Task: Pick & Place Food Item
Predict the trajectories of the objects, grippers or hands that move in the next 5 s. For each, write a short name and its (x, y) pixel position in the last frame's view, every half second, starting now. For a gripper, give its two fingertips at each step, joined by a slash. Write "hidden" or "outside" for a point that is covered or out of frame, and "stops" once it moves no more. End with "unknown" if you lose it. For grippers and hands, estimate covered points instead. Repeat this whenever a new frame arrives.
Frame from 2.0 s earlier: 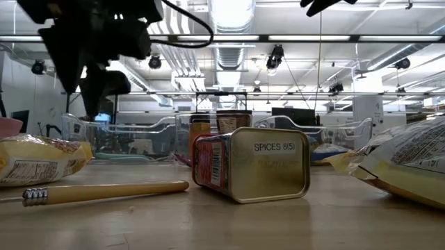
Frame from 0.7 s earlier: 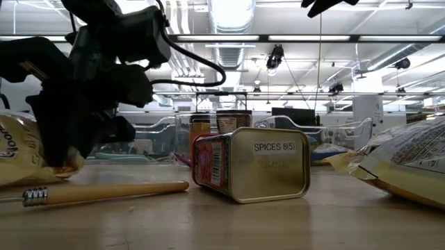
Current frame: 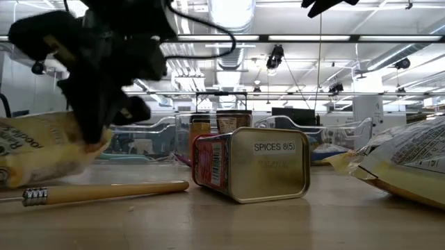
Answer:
yellow ramen noodle packet: (45, 148) (80, 94) (174, 51) (205, 37) (209, 33) (210, 29) (211, 28) (212, 29) (214, 30) (223, 35) (245, 47)
robot's left gripper: (90, 144)/(90, 144) (139, 82)/(139, 82) (213, 28)/(213, 28) (218, 24)/(218, 24) (221, 17)/(221, 17) (223, 10)/(223, 10) (224, 8)/(224, 8) (223, 10)/(223, 10) (222, 15)/(225, 2) (219, 19)/outside (203, 14)/outside
robot's right gripper: (305, 8)/(310, 17) (304, 8)/(309, 17) outside outside/(255, 9) outside/(246, 13) (232, 11)/(241, 24) (231, 18)/(238, 26) (234, 20)/(234, 21) (236, 17)/(236, 17) (241, 20)/(241, 20) (256, 31)/(256, 31)

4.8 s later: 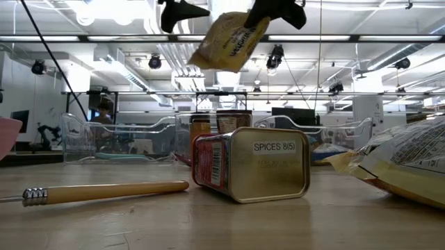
yellow ramen noodle packet: (229, 42) (268, 56) (311, 85) (316, 100) (322, 115) (327, 130) (325, 135) stops
robot's left gripper: (210, 13)/outside (196, 27)/(203, 3) (196, 25)/outside (196, 25)/outside (196, 25)/outside (196, 25)/outside (196, 26)/(201, 0) (194, 29)/(199, 4) (193, 28)/(198, 1) (187, 34)/(190, 8) (188, 59)/(189, 38)
robot's right gripper: (248, 27)/(248, 27) (280, 42)/(280, 42) (318, 70)/(318, 70) (337, 94)/(337, 94) (338, 106)/(338, 106) (329, 121)/(329, 121) (326, 126)/(326, 126) (319, 130)/(325, 128) (316, 114)/(325, 113) (311, 79)/(315, 84) (299, 56)/(303, 65)

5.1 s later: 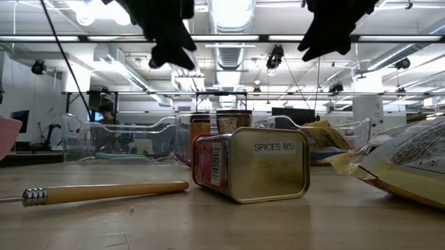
iridescent metal spoon: (219, 162) (219, 162) (219, 162) (219, 162) (219, 162) (219, 162) (219, 162) (219, 162) (219, 162) (218, 162) (222, 147)
robot's left gripper: (193, 68)/(193, 50) (213, 106)/(210, 103) (218, 128)/(212, 130) (225, 140)/(221, 143) (221, 101)/(223, 97) (193, 56)/(197, 42) (174, 54)/(177, 39) (167, 63)/(169, 49) stops
robot's right gripper: (299, 52)/(303, 61) (301, 45)/(305, 55) (305, 39)/(308, 49) (307, 40)/(310, 50) (306, 43)/(306, 54) (250, 70)/(254, 76) (225, 127)/(233, 129) (216, 153)/(227, 152) (219, 163)/(228, 163) (221, 172)/(227, 172) (226, 176)/(226, 176)

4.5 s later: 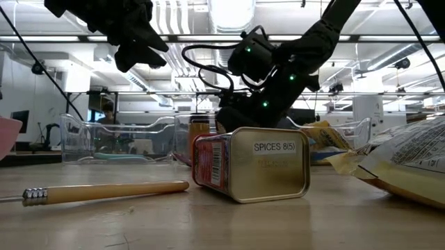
iridescent metal spoon: (218, 162) (222, 147) (226, 132) (230, 117) (241, 69) (232, 17) (240, 0) stops
robot's left gripper: (165, 64)/(167, 51) (165, 64)/(167, 51) (163, 67)/(164, 54) (162, 59)/(164, 44) (160, 60)/(165, 41) (187, 5)/outside outside (210, 10)/outside (220, 4)/outside outside outside
robot's right gripper: (221, 172)/(227, 172) (226, 176)/(226, 176) (225, 159)/(225, 159) (223, 112)/(224, 112) (236, 69)/(236, 69) (221, 15)/(221, 15) outside outside outside stops

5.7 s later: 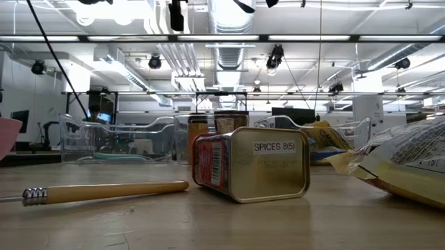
iridescent metal spoon: (232, 0) (211, 8) (179, 30) (143, 55) (130, 80) (121, 105) (113, 130) (117, 136) (119, 142) (117, 143) (112, 145)
robot's left gripper: outside outside (172, 26)/(172, 25) (144, 54)/(145, 54) (142, 92)/(142, 92) (134, 117)/(134, 117) (118, 133)/(118, 133) (128, 141)/(128, 141) (131, 146)/(131, 146) (128, 146)/(128, 146) (109, 154)/(109, 154)
robot's right gripper: outside outside outside/(227, 5) outside/(246, 17) (263, 0)/(273, 16) (273, 4)/(283, 18) (274, 10)/(284, 24) stops

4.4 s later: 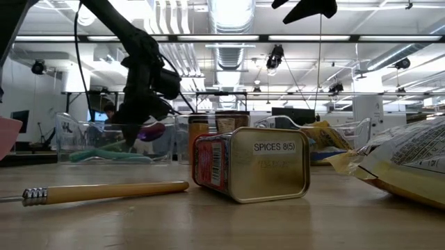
iridescent metal spoon: (118, 142) (113, 145) (107, 147) (102, 150) (102, 150) (102, 151) (102, 155) stops
clear plastic bin: (115, 140) (111, 140) (108, 140) stops
robot's left gripper: (129, 146)/(129, 146) (108, 154)/(109, 154) (110, 156)/(110, 155) (112, 157)/(113, 157) (112, 157)/(113, 157) (111, 157)/(113, 156) (109, 157)/(115, 155) (122, 139)/(128, 136) (133, 108)/(134, 105) (138, 81)/(133, 74) (138, 70)/(132, 59)
robot's right gripper: (274, 9)/(284, 23) (274, 9)/(284, 23) (274, 8)/(284, 23) (274, 9)/(284, 23) (276, 11)/(285, 25) (276, 11)/(285, 25) (276, 11)/(285, 25) (276, 11)/(286, 25) (276, 12)/(286, 26) (278, 12)/(288, 28) (317, 4)/(315, 31)

